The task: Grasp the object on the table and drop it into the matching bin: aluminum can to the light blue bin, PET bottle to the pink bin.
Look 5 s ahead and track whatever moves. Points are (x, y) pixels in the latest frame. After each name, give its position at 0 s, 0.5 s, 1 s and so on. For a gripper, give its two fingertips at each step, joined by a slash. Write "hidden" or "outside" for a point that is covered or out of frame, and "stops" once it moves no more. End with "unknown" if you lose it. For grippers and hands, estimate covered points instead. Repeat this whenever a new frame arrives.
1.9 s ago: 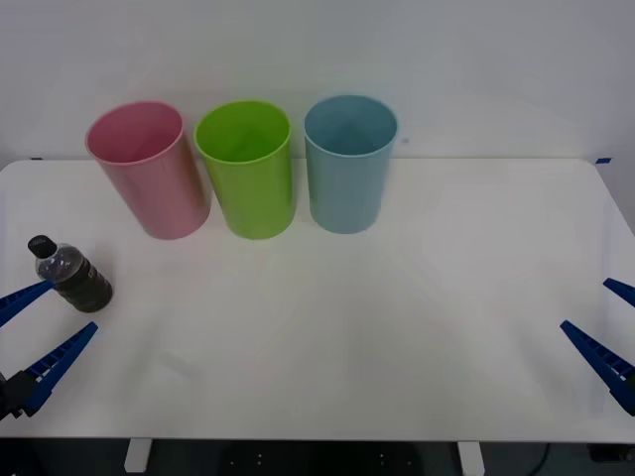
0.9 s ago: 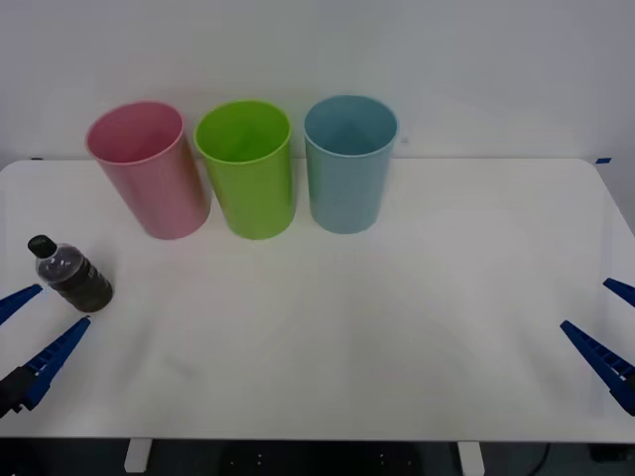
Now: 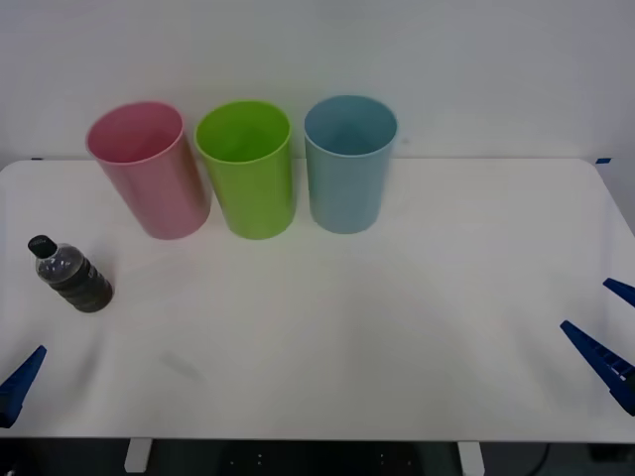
dark PET bottle with black cap: (72, 276) (72, 276) (72, 276) (72, 276) (72, 276) (72, 276) (72, 276) (75, 275) (76, 278) (52, 276) (35, 232)
robot's left gripper: (36, 349)/outside (52, 345)/outside (72, 329)/(11, 326) (83, 311)/(25, 309) (97, 291)/(39, 290) (108, 274)/(53, 274) (115, 267)/(61, 267) (99, 268)/(71, 267) (92, 271)/(80, 271) (70, 268)/(57, 267) (53, 218)/(39, 218)

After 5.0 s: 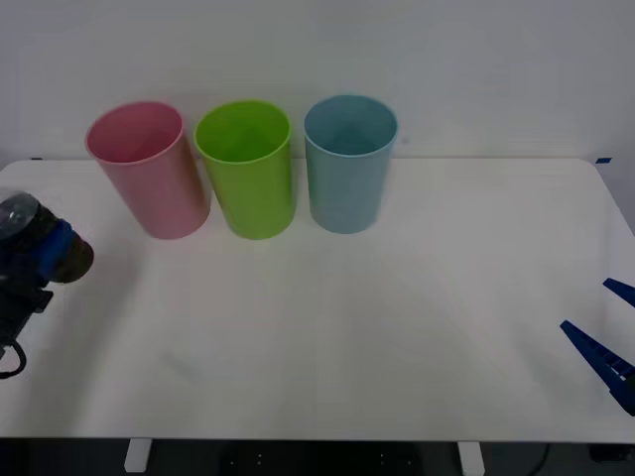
dark PET bottle with black cap: (35, 232) (25, 164) (52, 127) (81, 92) (103, 66) (114, 80) (152, 147) (168, 174) stops
robot's left gripper: (53, 218)/(39, 218) (40, 145)/(27, 145) (67, 93)/(53, 94) (110, 71)/(96, 70) (124, 66)/(110, 64) (134, 65)/(102, 62) (146, 72)/(90, 70) (114, 100)/(59, 101) (72, 151)/(15, 147) (53, 224)/outside (45, 300)/outside

